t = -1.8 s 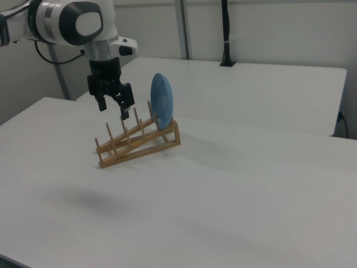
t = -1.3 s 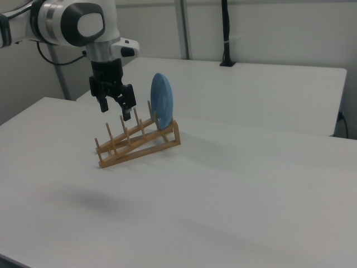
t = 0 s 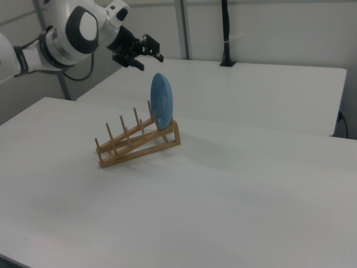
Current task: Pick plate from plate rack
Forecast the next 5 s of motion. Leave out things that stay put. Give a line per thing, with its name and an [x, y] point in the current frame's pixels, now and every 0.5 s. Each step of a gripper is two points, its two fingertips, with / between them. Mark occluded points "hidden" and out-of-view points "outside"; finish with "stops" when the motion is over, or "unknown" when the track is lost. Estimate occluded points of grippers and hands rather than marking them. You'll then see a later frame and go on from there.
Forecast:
blue plate: [162, 101] [162, 101] [162, 101] [162, 101] [163, 97] [165, 93] [165, 94] [164, 97] [164, 99] stops
gripper: [161, 59]/[144, 68] [169, 54]/[155, 66] [167, 63]/[155, 74] [170, 67]/[161, 79] [171, 76]/[167, 81] [169, 72]/[167, 75] [163, 44]/[161, 46] [162, 55]/[152, 65] [163, 77]/[155, 86] [166, 81]/[159, 87] [167, 79]/[162, 84]

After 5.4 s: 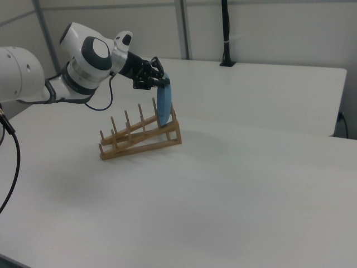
blue plate: [164, 100] [163, 84] [161, 69] [160, 53] [140, 88] [123, 123] [127, 145] [130, 167] [133, 188] stops
gripper: [168, 82]/[164, 86] [168, 81]/[166, 83] [167, 70]/[166, 72] [164, 36]/[162, 37] [153, 68]/[152, 67] [142, 127]/[140, 126] [141, 158]/[140, 157] [154, 185]/[151, 183] [171, 187]/[153, 177] [153, 141]/[132, 134] [143, 130]/[122, 123]

